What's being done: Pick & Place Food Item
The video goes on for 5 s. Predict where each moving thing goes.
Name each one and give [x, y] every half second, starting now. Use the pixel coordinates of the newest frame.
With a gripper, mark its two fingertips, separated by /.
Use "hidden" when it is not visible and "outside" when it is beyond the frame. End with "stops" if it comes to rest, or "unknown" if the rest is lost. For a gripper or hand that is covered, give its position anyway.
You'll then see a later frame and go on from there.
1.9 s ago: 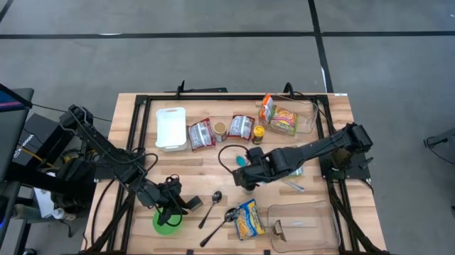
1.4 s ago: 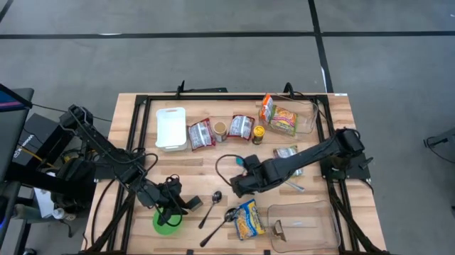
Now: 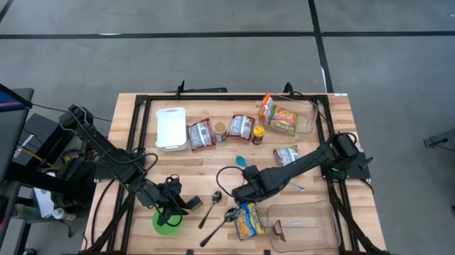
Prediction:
robot's right gripper: [246, 193]/[257, 189] [246, 195]/[258, 190] [248, 194]/[257, 190] [248, 194]/[256, 190] [248, 194]/[256, 190] [247, 189]/[256, 186] [251, 179]/[260, 174] [261, 199]/[271, 193] [287, 233]/[298, 228] [298, 234]/[310, 232] [290, 223]/[301, 222]

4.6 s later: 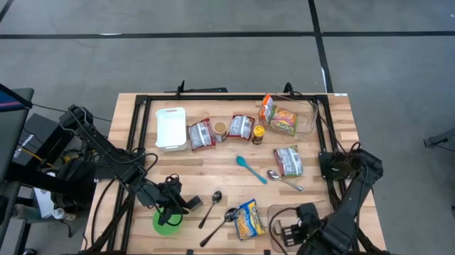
robot's left gripper: [189, 208]/[188, 213] [189, 208]/[188, 213] [189, 208]/[188, 213] [189, 208]/[188, 213] [189, 208]/[188, 213] [189, 208]/[188, 213] [189, 208]/[188, 213] [190, 209]/[189, 214] [194, 214]/[191, 219] [194, 213]/[191, 217] [177, 231]/[177, 231]
robot's right gripper: [297, 231]/[309, 229] [288, 224]/[299, 223] [282, 227]/[293, 226] [281, 226]/[292, 225] [281, 225]/[294, 224] [284, 225]/[297, 223] [276, 220]/[285, 218] [261, 205]/[267, 203] [257, 196]/[263, 194] [259, 192]/[264, 189] [258, 186]/[263, 183]

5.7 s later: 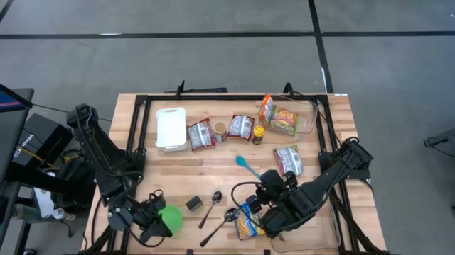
robot's left gripper: [173, 236]/[173, 236] [189, 226]/[189, 226] [179, 206]/[179, 206] [181, 207]/[181, 208] [181, 202]/[186, 212] [183, 203]/[189, 215] [187, 196]/[193, 207] [199, 188]/[202, 200] [192, 197]/[195, 208] [188, 193]/[193, 204] [196, 190]/[200, 202]

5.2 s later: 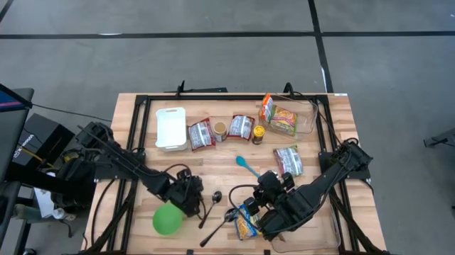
small dark box: hidden [196, 198] [200, 197] [204, 196] stops
robot's left gripper: [199, 187]/[202, 199] [194, 193]/[197, 205] [196, 194]/[197, 200] [206, 191]/[206, 198] [206, 190]/[206, 200] [195, 190]/[196, 203] [192, 192]/[193, 203] [199, 193]/[200, 204] [202, 191]/[203, 202] stops

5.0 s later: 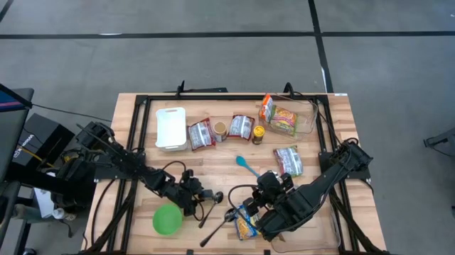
small dark box: [206, 195] [206, 195] [206, 195] [206, 194] [205, 195] [205, 193] [203, 196] [200, 201] stops
robot's left gripper: [203, 189]/[204, 201] [205, 189]/[206, 200] [205, 191]/[206, 200] [205, 192]/[206, 198] [205, 193]/[206, 199] [205, 192]/[205, 198] [202, 196]/[202, 202] [200, 201]/[199, 207] stops
robot's right gripper: [252, 186]/[257, 182] [251, 185]/[257, 181] [251, 185]/[257, 181] [252, 185]/[257, 181] [249, 190]/[254, 187] [245, 193]/[250, 190] [234, 200]/[239, 198] [226, 205]/[230, 203] [218, 209]/[222, 208] stops

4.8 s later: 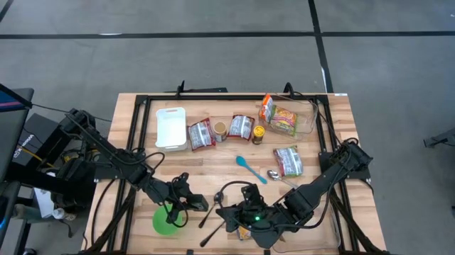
small dark box: [199, 203] [199, 203] [198, 206] [200, 205] [211, 208] [223, 211] [225, 216] stops
robot's left gripper: [199, 203]/[198, 209] [199, 203]/[198, 209] [198, 206]/[197, 212] [199, 206]/[198, 212] [211, 211]/[210, 217] [222, 213]/[221, 219] [228, 218]/[226, 224] stops
robot's right gripper: [217, 210]/[221, 209] [213, 201]/[217, 200] [223, 206]/[225, 200] [218, 205]/[221, 196] [215, 209]/[219, 196] [230, 218]/[235, 204] [227, 218]/[232, 204] [226, 219]/[231, 205] [227, 222]/[231, 208] [228, 221]/[230, 214] [228, 221]/[230, 215]

